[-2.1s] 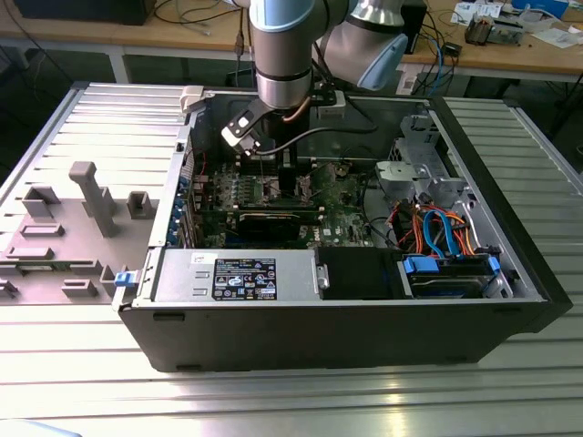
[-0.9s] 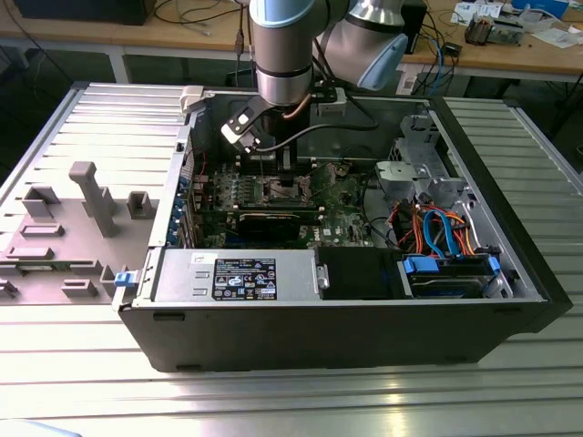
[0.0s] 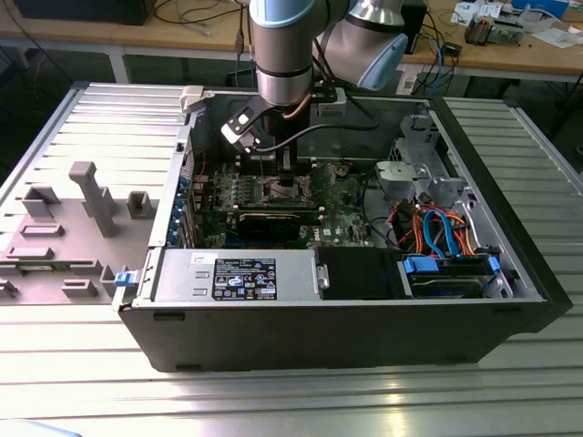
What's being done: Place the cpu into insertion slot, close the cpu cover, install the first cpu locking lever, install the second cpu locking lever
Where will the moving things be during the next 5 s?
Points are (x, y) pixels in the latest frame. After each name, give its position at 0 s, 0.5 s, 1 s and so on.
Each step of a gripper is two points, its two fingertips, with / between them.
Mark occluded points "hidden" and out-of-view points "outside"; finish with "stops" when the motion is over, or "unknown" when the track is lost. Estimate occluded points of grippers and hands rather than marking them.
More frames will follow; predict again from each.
gripper: (287, 185)/(287, 185) (287, 185)/(287, 185) (286, 183)/(286, 182) (288, 167)/(288, 166) (288, 159)/(288, 159) (288, 158)/(288, 158) (289, 158)/(289, 158) (291, 158)/(291, 158) (294, 159)/(294, 158) (295, 159)/(295, 158) (299, 159)/(299, 159)

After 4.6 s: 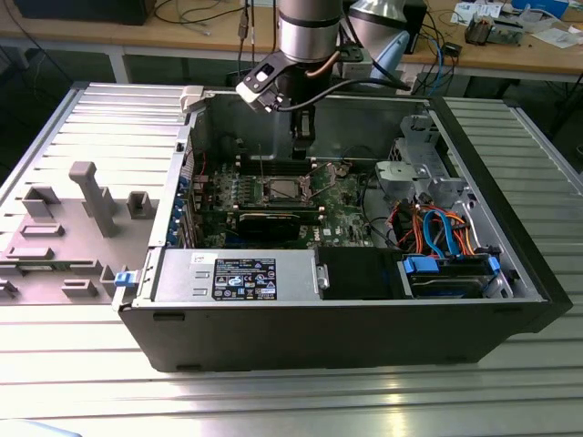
gripper: (297, 159)/(297, 159) (300, 159)/(300, 159) (307, 160)/(307, 159) (315, 160)/(315, 160) (324, 161)/(324, 161) (331, 163)/(331, 163) (337, 166)/(337, 166) (345, 167)/(345, 167) stops

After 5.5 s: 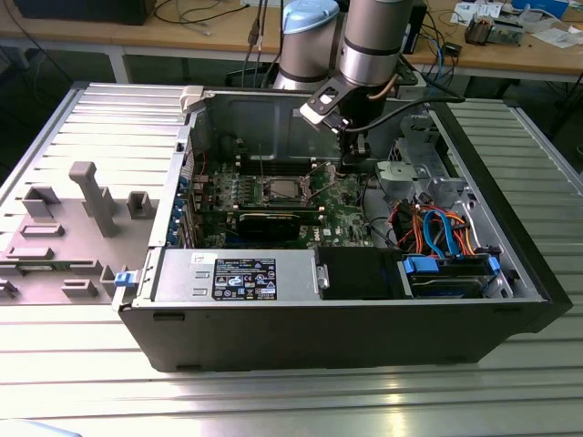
gripper: (343, 172)/(343, 172) (342, 172)/(342, 172) (339, 172)/(339, 172) (337, 172)/(336, 172) (334, 172)/(334, 172) (332, 172)/(332, 172) (330, 172)/(330, 172) (328, 172)/(328, 171) (326, 172)/(326, 171) stops

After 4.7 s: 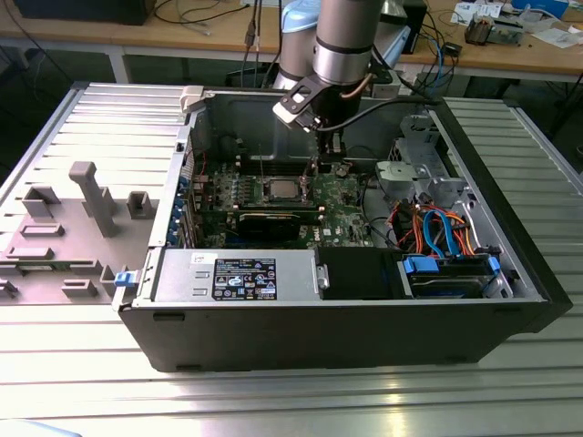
metal CPU socket cover: (310, 177) (308, 177) (307, 177) (306, 177) (305, 177) (291, 181) (286, 186) stops
gripper: (323, 172)/(323, 171) (321, 172)/(321, 171) (319, 172)/(319, 171) (317, 172)/(317, 171) (315, 171)/(315, 171) (314, 171)/(313, 171) (313, 171)/(313, 171) (311, 172)/(311, 171) (306, 172)/(306, 172) (300, 173)/(300, 173) (294, 174)/(294, 174)

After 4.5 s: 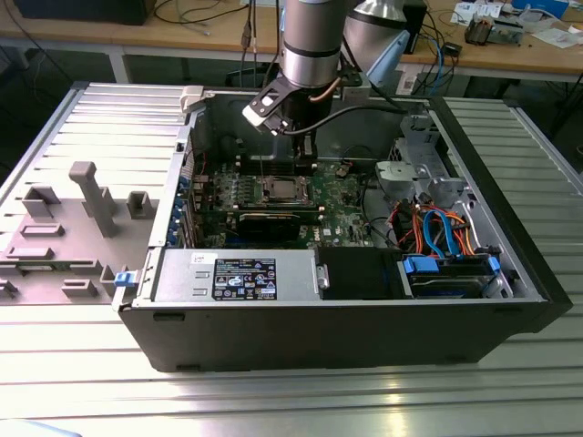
gripper: (300, 173)/(300, 173) (294, 174)/(294, 174) (291, 175)/(291, 175) (288, 176)/(288, 176) (286, 177)/(286, 177) (285, 178)/(285, 178) (285, 178)/(285, 178) (282, 178)/(282, 178) (279, 179)/(279, 179) (275, 182)/(275, 181) (271, 184)/(271, 184)

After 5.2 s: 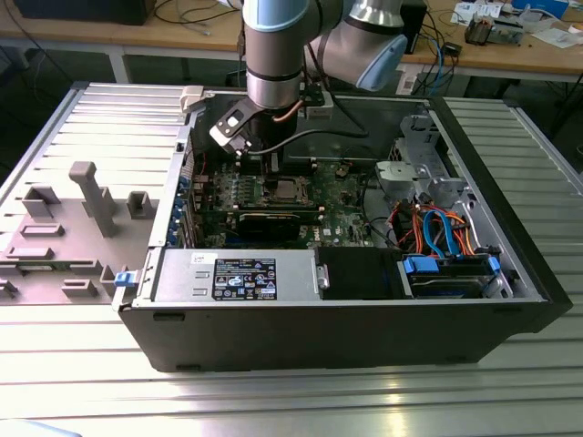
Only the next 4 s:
gripper: (271, 186)/(271, 186) (271, 188)/(271, 188) (271, 188)/(271, 188) (271, 186)/(271, 186) (271, 186)/(271, 186) (277, 186)/(277, 186) (285, 186)/(285, 186) stops

